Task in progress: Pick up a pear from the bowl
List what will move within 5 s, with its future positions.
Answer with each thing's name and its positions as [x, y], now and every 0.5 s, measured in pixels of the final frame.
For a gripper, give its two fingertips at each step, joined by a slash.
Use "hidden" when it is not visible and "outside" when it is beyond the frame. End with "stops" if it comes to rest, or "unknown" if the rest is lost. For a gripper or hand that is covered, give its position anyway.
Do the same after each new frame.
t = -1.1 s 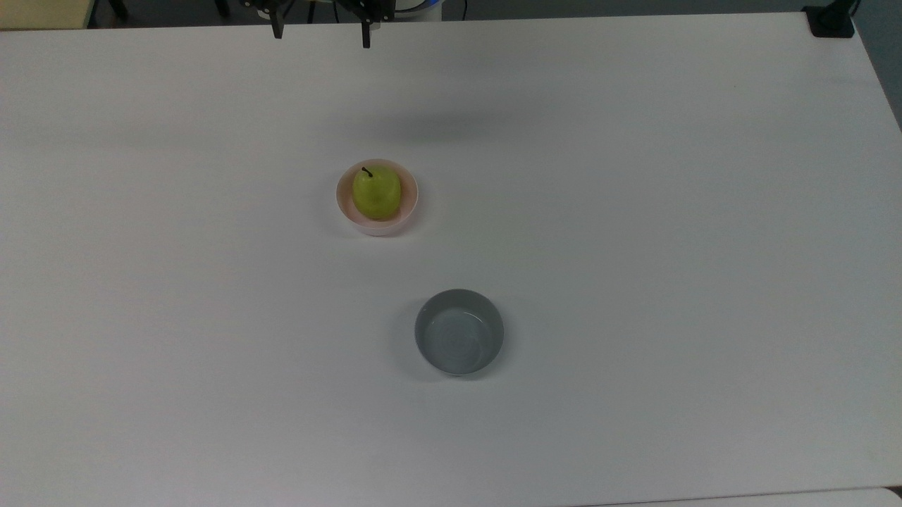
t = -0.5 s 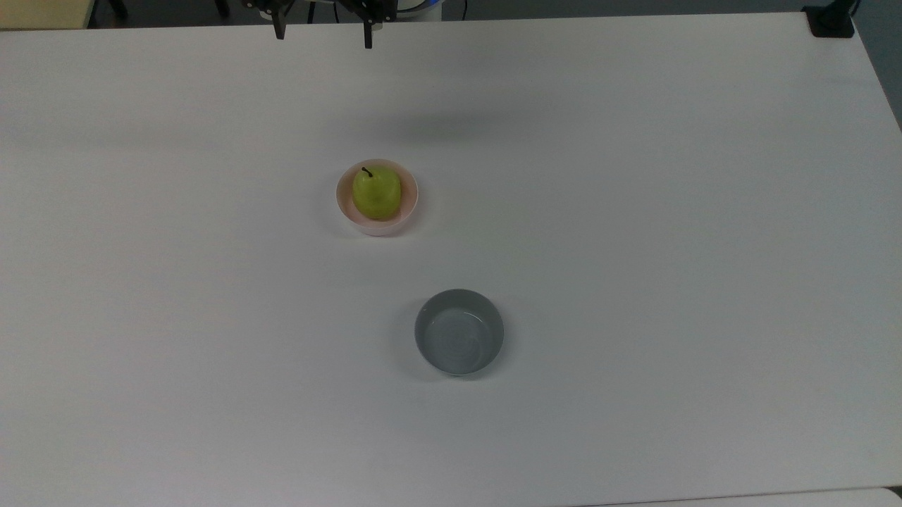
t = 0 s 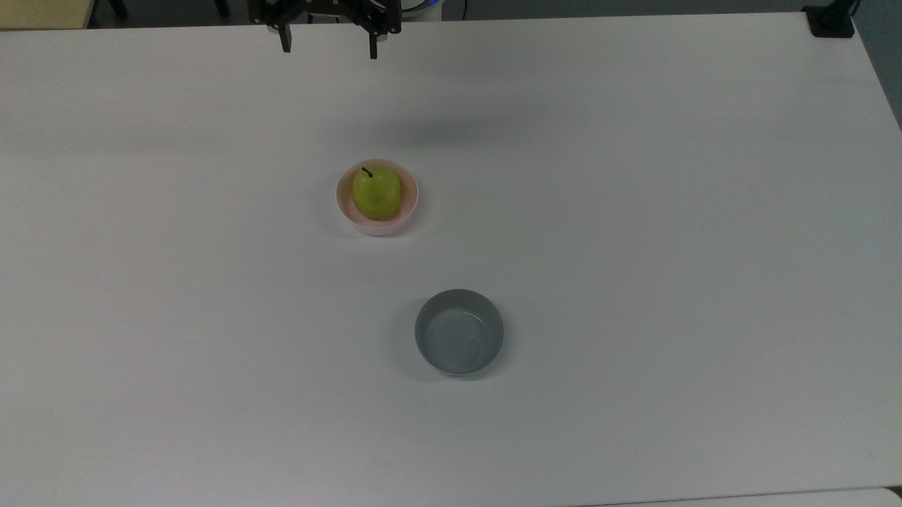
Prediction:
green pear: [376, 192] [376, 192] [376, 192] [376, 192] [377, 192] [379, 192] [379, 185] [367, 162] [322, 150] [256, 163] [238, 197]
black two-finger gripper: [286, 52]/[374, 59] [299, 86]/[380, 79] [320, 150]/[390, 140] [339, 182]/[403, 170] [348, 195]/[405, 182] [355, 201]/[406, 190] [355, 195]/[403, 185] [341, 172]/[393, 162] [294, 157]/[350, 151] [227, 169]/[284, 168] [210, 202]/[263, 202]

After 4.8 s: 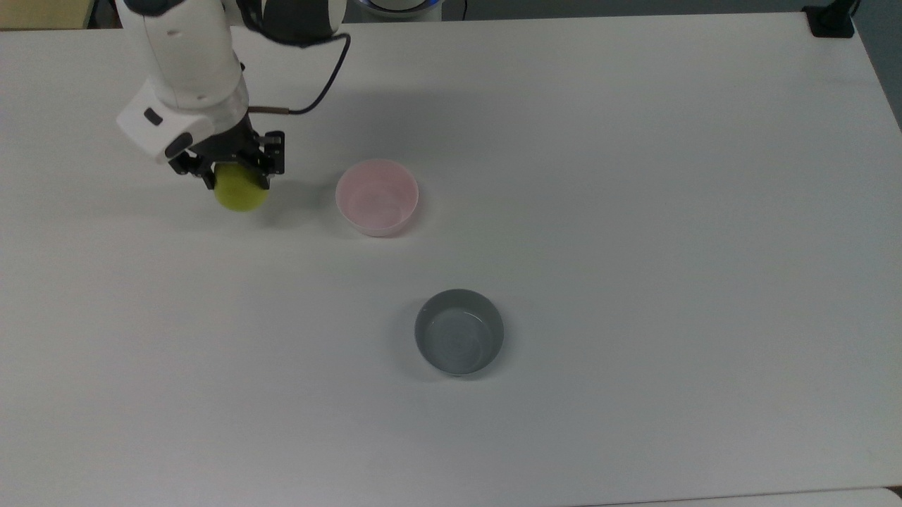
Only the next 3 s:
green pear: [240, 183] [235, 216] stops
black two-finger gripper: [211, 189]/[266, 189] [206, 220]/[259, 220] [195, 222]/[260, 223] [214, 201]/[289, 204] [305, 138]/[385, 143] [306, 87]/[391, 93] [307, 51]/[395, 58]

